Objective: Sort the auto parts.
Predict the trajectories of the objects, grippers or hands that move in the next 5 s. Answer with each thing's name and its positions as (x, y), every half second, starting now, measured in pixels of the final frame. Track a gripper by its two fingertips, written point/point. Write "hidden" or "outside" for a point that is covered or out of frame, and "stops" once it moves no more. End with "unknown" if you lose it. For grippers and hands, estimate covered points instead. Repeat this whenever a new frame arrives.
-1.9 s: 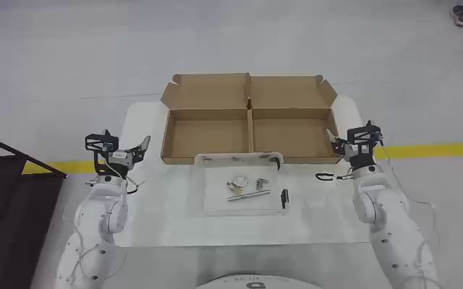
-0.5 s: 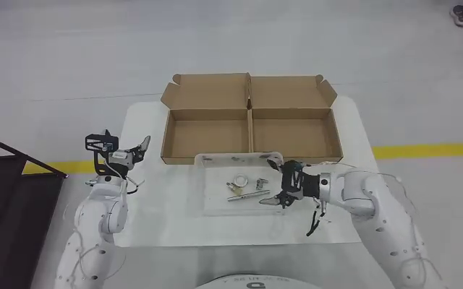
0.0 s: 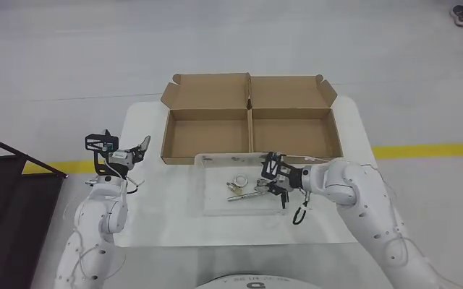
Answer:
small metal bracket: (261, 184) (261, 184) (261, 184) (259, 187) (255, 186) (257, 166) (267, 159) (278, 147) (262, 153) stops
robot's right gripper: (255, 193)/(263, 164) (251, 198)/(258, 172) (253, 198)/(259, 176) (254, 193)/(260, 175) (251, 188)/(254, 178) (254, 172)/(255, 161) (268, 159)/(270, 149) (269, 150)/(278, 140) (254, 156)/(263, 149) (251, 156)/(261, 144) (259, 157)/(270, 143)

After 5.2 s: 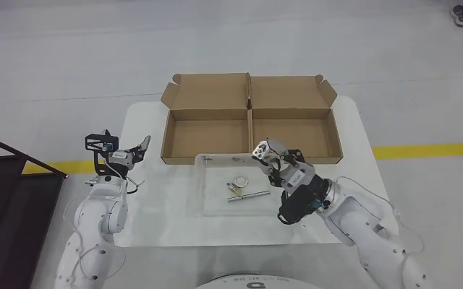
small metal bracket: (260, 150) (242, 178) (285, 178) (295, 173) (305, 168) (338, 136) (337, 134) (326, 134) (308, 147) (303, 150) (299, 152)
robot's right gripper: (252, 158)/(262, 144) (234, 186)/(242, 176) (273, 190)/(290, 177) (294, 178)/(313, 164) (292, 179)/(311, 165) (326, 140)/(343, 131) (329, 133)/(340, 127) (317, 131)/(327, 125) (307, 135)/(336, 119) (298, 146)/(316, 126) (283, 165)/(318, 123)

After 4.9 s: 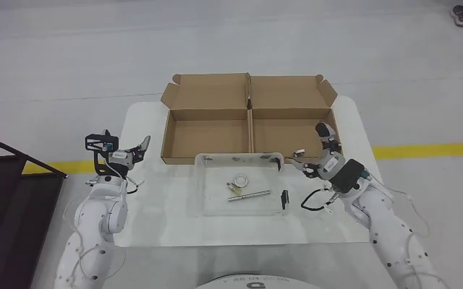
silver metal ring: (240, 181) (240, 181) (240, 181) (240, 181) (240, 181) (240, 180) (240, 180) (237, 174) (234, 165) (242, 160) (245, 158)
robot's right gripper: (285, 162)/(320, 123) (275, 191)/(289, 143) (275, 182)/(286, 143) (252, 180)/(259, 155) (243, 183)/(248, 166) (239, 180)/(244, 164) (236, 182)/(241, 168) (233, 169)/(233, 168) (233, 160)/(233, 159) (244, 153)/(244, 153) (247, 148)/(247, 148)

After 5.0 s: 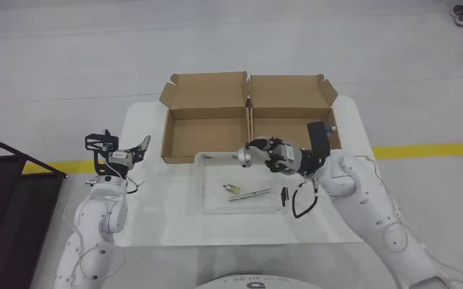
silver metal ring: (245, 158) (245, 147) (251, 121) (248, 121) (250, 121) (252, 131) (254, 126) (257, 118) (246, 117) (236, 117) (224, 120)
robot's left gripper: (103, 132)/(151, 137) (103, 132)/(151, 137) (103, 132)/(151, 137) (103, 132)/(151, 137) (104, 132)/(152, 137) (131, 130)/(174, 145) (134, 131)/(176, 146) (134, 131)/(176, 146) (167, 142)/(195, 168) (187, 141)/(206, 157) (189, 132)/(210, 145)
robot's right gripper: (247, 148)/(247, 148) (248, 138)/(248, 137) (257, 114)/(258, 114) (254, 117)/(255, 116) (256, 115)/(256, 115) (261, 132)/(261, 132) (255, 116)/(255, 115) (268, 104)/(268, 104) (252, 106)/(252, 105) (238, 109)/(238, 109) (225, 116)/(225, 115)

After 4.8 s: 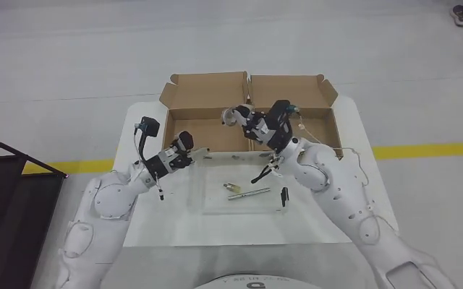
silver metal ring: (229, 117) (217, 125) (208, 130) (207, 128) (207, 126) (207, 125) (211, 127) hidden hidden hidden (238, 116)
robot's left gripper: (189, 136)/(208, 150) (192, 132)/(213, 143) (197, 130)/(215, 138) (206, 130)/(207, 130) (197, 122)/(198, 122) (207, 119)/(208, 120) (206, 116)/(207, 116) (215, 109)/(216, 110) (198, 101)/(225, 117) (182, 105)/(218, 125) (180, 110)/(218, 128)
robot's right gripper: (232, 112)/(233, 111) (216, 121)/(216, 121) (207, 127)/(207, 127) (207, 127)/(207, 126) (217, 124)/(231, 103) (288, 127)/(309, 100) (286, 135)/(314, 98) stops

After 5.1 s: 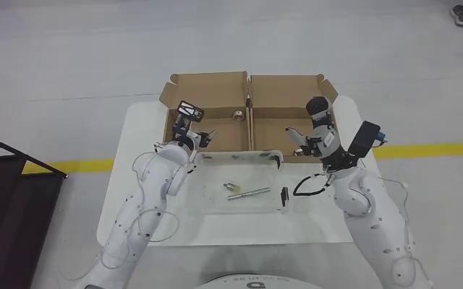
robot's left gripper: (179, 115)/(217, 133) (180, 135)/(214, 159) (184, 137)/(217, 161) (210, 152)/(231, 191) (227, 164)/(239, 196) (236, 176)/(239, 189) (234, 179)/(236, 189) (234, 179)/(237, 197) (234, 177)/(237, 195) (235, 176)/(237, 191) (232, 175)/(234, 187)
robot's right gripper: (286, 135)/(314, 98) (277, 133)/(303, 96) (274, 133)/(300, 95) stops

